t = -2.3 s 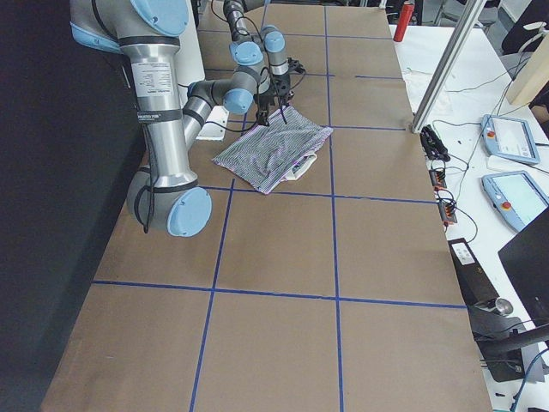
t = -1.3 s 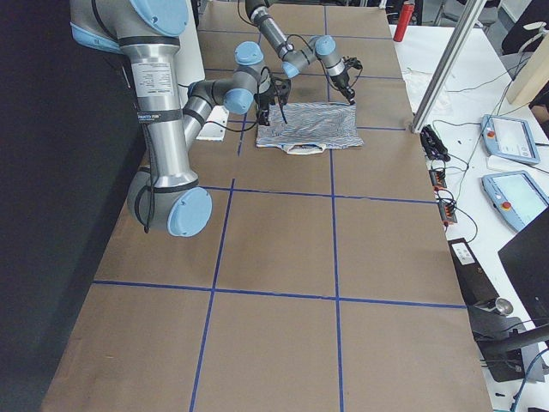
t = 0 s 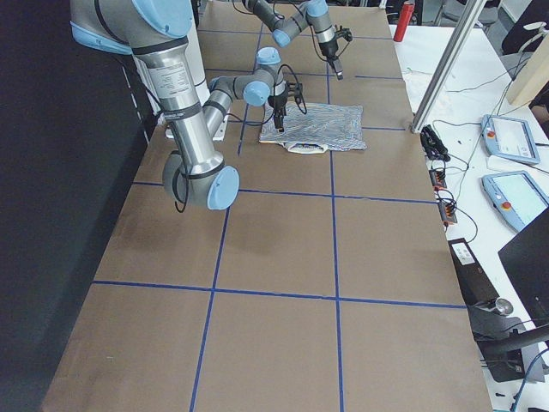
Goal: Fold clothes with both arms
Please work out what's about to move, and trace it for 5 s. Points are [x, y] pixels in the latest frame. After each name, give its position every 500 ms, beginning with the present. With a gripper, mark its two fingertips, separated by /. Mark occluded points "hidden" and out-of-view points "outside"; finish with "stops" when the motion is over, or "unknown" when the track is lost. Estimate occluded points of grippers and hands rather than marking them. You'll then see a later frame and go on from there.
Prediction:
robot's left gripper: [337, 75]/[342, 82] [319, 58]/[323, 63] [317, 55]/[320, 61] [316, 56]/[320, 61] [316, 57]/[320, 63] [315, 58]/[319, 64] [315, 60]/[319, 66] stops
robot's right gripper: [284, 116]/[282, 132] [282, 121]/[280, 133] [276, 129]/[275, 139] [273, 135]/[273, 144] [272, 136]/[272, 144] [272, 138]/[272, 146] [274, 141]/[275, 149] [273, 151]/[275, 160] [278, 149]/[281, 158] [287, 133]/[291, 145] [285, 137]/[289, 149]

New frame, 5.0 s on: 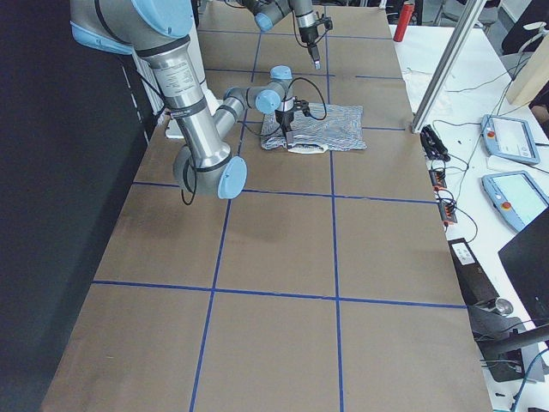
robot's right gripper: [285, 137]/[290, 149] [282, 137]/[287, 148] [279, 139]/[284, 150] [278, 142]/[282, 152] [278, 146]/[282, 155] [280, 156]/[283, 166] [287, 146]/[291, 156] [304, 134]/[309, 143] [306, 140]/[311, 149] [306, 144]/[311, 153] [307, 160]/[313, 169]

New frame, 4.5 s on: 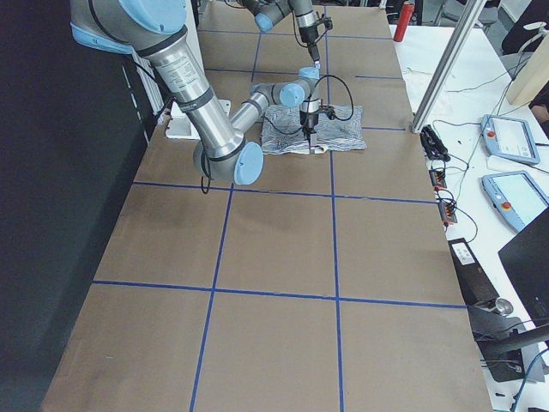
robot's left gripper: [316, 65]/[318, 70] [316, 65]/[318, 70] [315, 64]/[318, 69] [312, 62]/[315, 67] [289, 78]/[296, 83] [272, 90]/[280, 97] [270, 96]/[278, 105] [266, 98]/[274, 107] [268, 102]/[272, 107] stops
robot's right gripper: [306, 144]/[311, 154] [307, 161]/[313, 170] [317, 147]/[324, 157] [329, 126]/[335, 137] [314, 118]/[318, 133] [304, 114]/[305, 130] [303, 114]/[304, 130] [303, 113]/[304, 129] [303, 113]/[304, 129] [303, 113]/[304, 129] [299, 112]/[297, 128]

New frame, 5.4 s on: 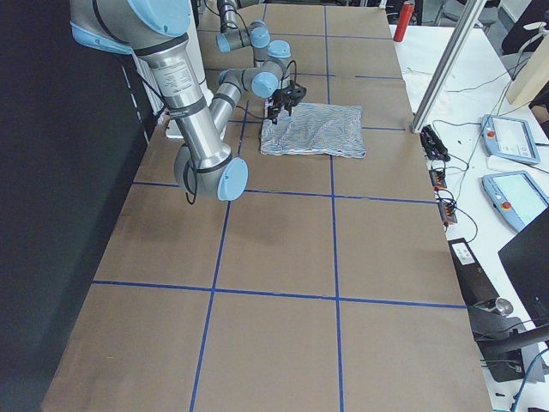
robot's left gripper: [270, 103]/[271, 103] [271, 101]/[271, 101] [271, 100]/[271, 100] [271, 99]/[271, 100] [271, 99]/[272, 100] [271, 99]/[272, 100] [272, 100]/[272, 100] [271, 100]/[272, 100] [265, 97]/[265, 97] [248, 94]/[248, 94] [254, 86]/[254, 87]
robot's right gripper: [288, 110]/[278, 124] [280, 120]/[265, 130] [278, 130]/[263, 139] [274, 134]/[259, 142] [272, 136]/[261, 142] [271, 137]/[263, 141] [271, 136]/[266, 139] [270, 136]/[269, 137] [266, 130]/[265, 130] [249, 122]/[248, 122] [262, 119]/[261, 120]

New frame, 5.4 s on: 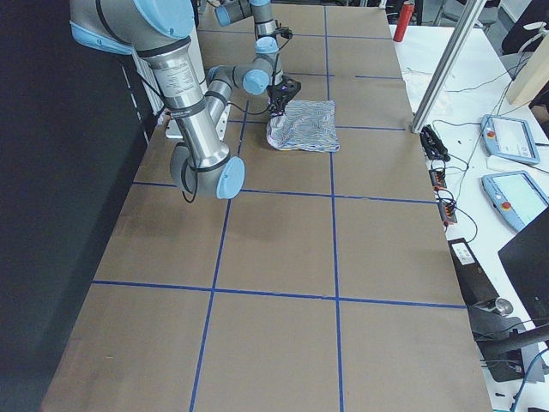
robot's left gripper: [278, 79]/[278, 79] [293, 85]/[293, 85] [304, 87]/[304, 87] [340, 73]/[348, 76] [339, 63]/[350, 68] [335, 57]/[344, 62] [335, 57]/[344, 62] [335, 57]/[344, 61] [334, 57]/[343, 62] [334, 57]/[343, 62] [335, 63]/[344, 68]
robot's right gripper: [286, 116]/[285, 117] [312, 118]/[312, 119] [321, 121]/[320, 123] [352, 119]/[346, 130] [353, 111]/[346, 126] [328, 112]/[323, 124] [310, 115]/[309, 126] [307, 120]/[308, 130] [318, 130]/[322, 139] [338, 141]/[345, 149] [349, 132]/[357, 142]

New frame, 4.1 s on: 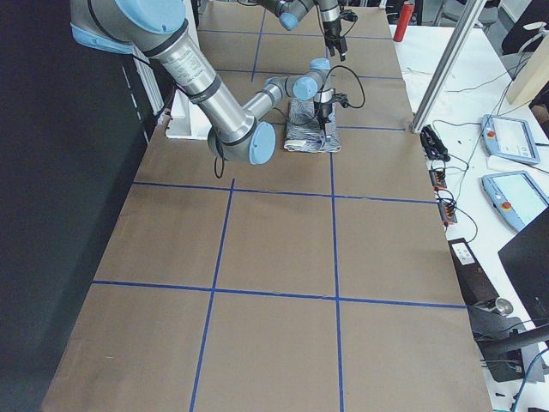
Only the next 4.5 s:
robot's left gripper: [334, 57]/[343, 62] [334, 58]/[343, 62] [334, 68]/[343, 73] [325, 94]/[330, 100] [327, 106]/[329, 110] [328, 109]/[329, 114] [326, 111]/[328, 116] [330, 107]/[332, 112] stops
robot's right gripper: [321, 132]/[326, 141] [341, 141]/[348, 150] [351, 128]/[358, 139] [363, 113]/[368, 128] [367, 109]/[371, 125] stops

